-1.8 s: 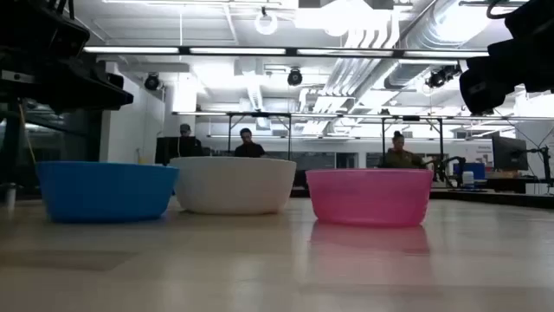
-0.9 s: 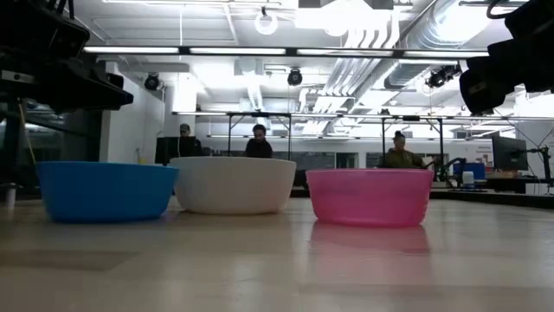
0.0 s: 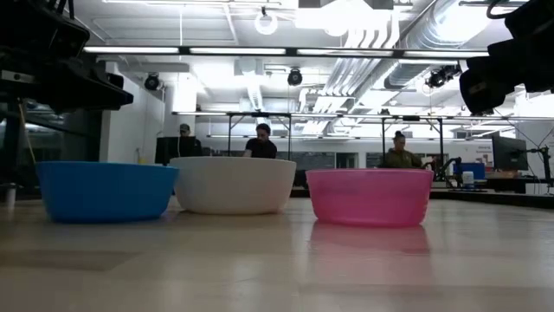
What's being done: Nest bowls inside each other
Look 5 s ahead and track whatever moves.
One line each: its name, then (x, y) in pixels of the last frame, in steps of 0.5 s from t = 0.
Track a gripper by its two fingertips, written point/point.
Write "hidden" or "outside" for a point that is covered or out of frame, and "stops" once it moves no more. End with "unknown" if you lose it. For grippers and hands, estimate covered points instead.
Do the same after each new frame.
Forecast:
robot's left gripper: (127, 104)/(122, 104) (127, 104)/(121, 104) (127, 104)/(121, 104) (139, 100)/(136, 97) (146, 96)/(143, 94) (162, 76)/(161, 74) (200, 61)/(200, 59) (184, 70)/(185, 69) (156, 111)/(157, 111) (150, 134)/(152, 134) (152, 138)/(154, 138)

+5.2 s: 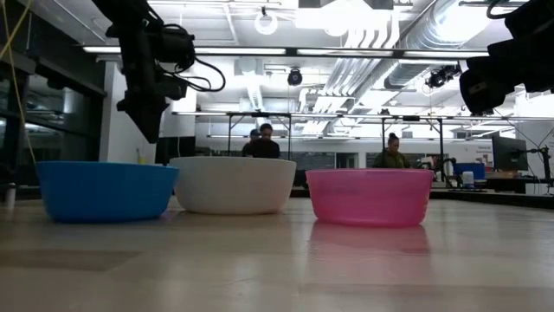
robot's left gripper: (152, 141)/(154, 141) (154, 147)/(155, 147) (146, 157)/(149, 157) (153, 163)/(157, 163) (149, 172)/(151, 174) (153, 167)/(156, 169) (148, 173)/(151, 174) (149, 175)/(151, 176) (150, 175)/(152, 177) (147, 182)/(150, 184) (148, 174)/(151, 175)

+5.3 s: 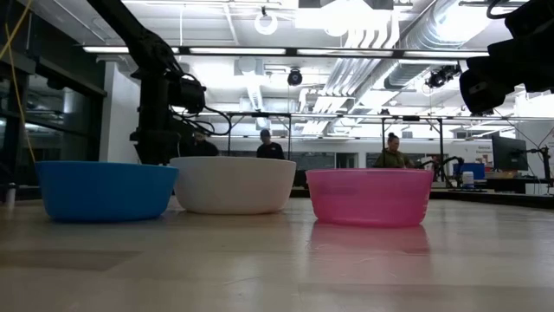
purple translucent bowl: hidden hidden hidden hidden hidden hidden (169, 160) (181, 149) (197, 136) (216, 133) (224, 139)
robot's left gripper: (149, 174)/(150, 175) (150, 175)/(151, 175) (150, 175)/(151, 175) (150, 175)/(151, 175) (151, 175)/(151, 175) (164, 157)/(164, 157) (179, 144)/(179, 144) (190, 131)/(190, 131) (204, 118)/(204, 118) (223, 105)/(223, 105) (233, 116)/(233, 116)

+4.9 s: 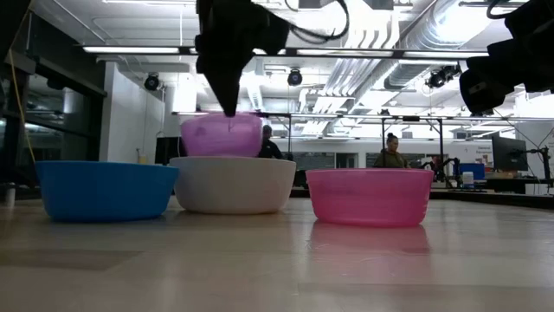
purple translucent bowl: (222, 136) (228, 148) (234, 161) (242, 172) hidden hidden hidden hidden hidden hidden hidden
robot's left gripper: (229, 112)/(229, 112) (234, 122)/(234, 122) (240, 141)/(240, 141) (238, 152)/(238, 152) (239, 154)/(240, 154) (234, 144)/(235, 144) (226, 108)/(227, 108) (206, 108)/(206, 108) (162, 118)/(162, 117) (128, 133)/(128, 132) (99, 128)/(98, 128)

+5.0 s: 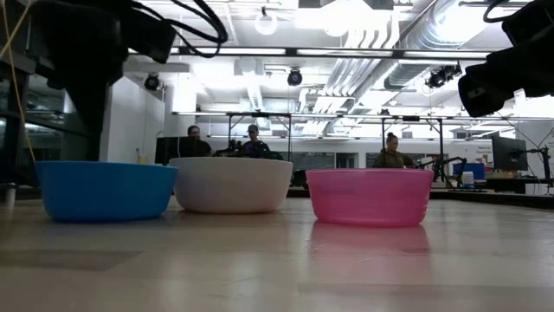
robot's left gripper: (99, 128)/(98, 128) (93, 153)/(92, 153) (105, 149)/(105, 146) (108, 141)/(109, 140) (104, 151)/(104, 150) (100, 156)/(99, 156) (101, 162)/(101, 162) (100, 167)/(100, 167) (93, 152)/(92, 152) (94, 151)/(92, 152) (99, 146)/(96, 144)

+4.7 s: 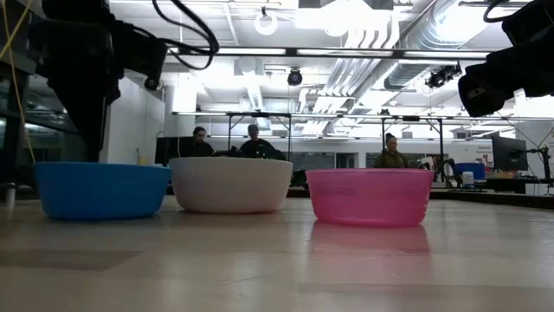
blue bowl: (102, 191) (102, 191) (102, 191) (105, 191) (106, 181) (107, 189) (92, 192) (77, 192) (75, 192) (72, 179) (83, 140)
robot's left gripper: (99, 144)/(97, 143) (92, 149)/(89, 147) (84, 157)/(81, 156) (87, 160)/(85, 158) (90, 163)/(87, 161) (92, 167)/(91, 166) (94, 172)/(93, 170) (94, 171)/(94, 171) (93, 169)/(93, 169) (91, 150)/(91, 150) (101, 125)/(101, 125)

